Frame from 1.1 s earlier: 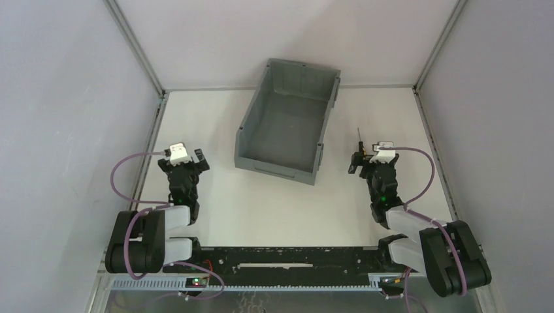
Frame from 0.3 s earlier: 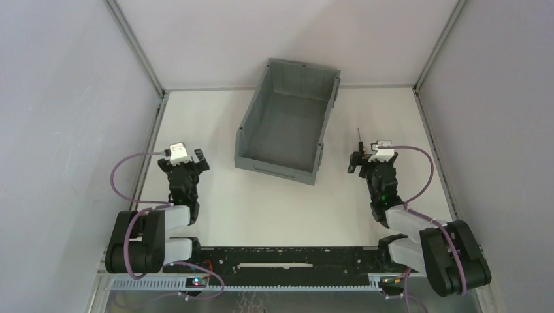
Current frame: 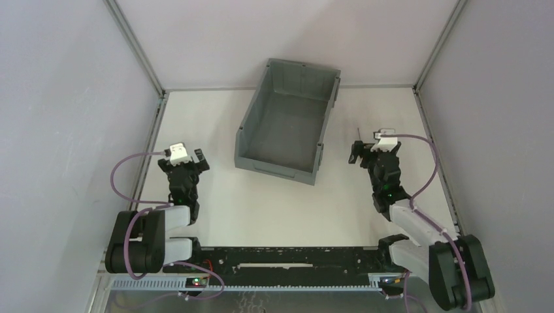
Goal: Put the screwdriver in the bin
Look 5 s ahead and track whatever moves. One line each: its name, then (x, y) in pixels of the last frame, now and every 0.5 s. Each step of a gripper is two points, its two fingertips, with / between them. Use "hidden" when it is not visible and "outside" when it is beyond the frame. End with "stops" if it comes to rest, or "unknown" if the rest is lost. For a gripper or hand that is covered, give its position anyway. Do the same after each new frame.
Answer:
black and yellow screwdriver: (361, 144) (361, 144) (361, 144) (361, 144) (361, 144) (361, 144) (361, 144) (363, 139) (375, 105) (378, 87) (361, 85)
right gripper: (351, 162)/(383, 162) (366, 128)/(403, 129) (378, 105)/(418, 107) (365, 103)/(403, 104) (357, 117)/(389, 119) (353, 141)/(377, 143) (357, 148)/(370, 148) (362, 142)/(368, 142) (373, 112)/(379, 112) (374, 96)/(381, 96) (358, 95)/(365, 95)

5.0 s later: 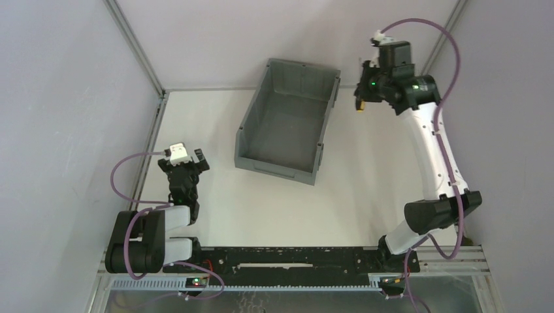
black and yellow screwdriver: (360, 85) (313, 82) (297, 84) (294, 112) (293, 132) stops
right gripper: (357, 95)/(364, 95) (312, 93)/(318, 93) (295, 95)/(302, 95) (292, 118)/(298, 118) (291, 135)/(298, 135) (283, 130)/(301, 131) (276, 112)/(306, 112) (283, 93)/(319, 94) (294, 91)/(331, 92) (338, 92)/(376, 93) (359, 100)/(396, 101)

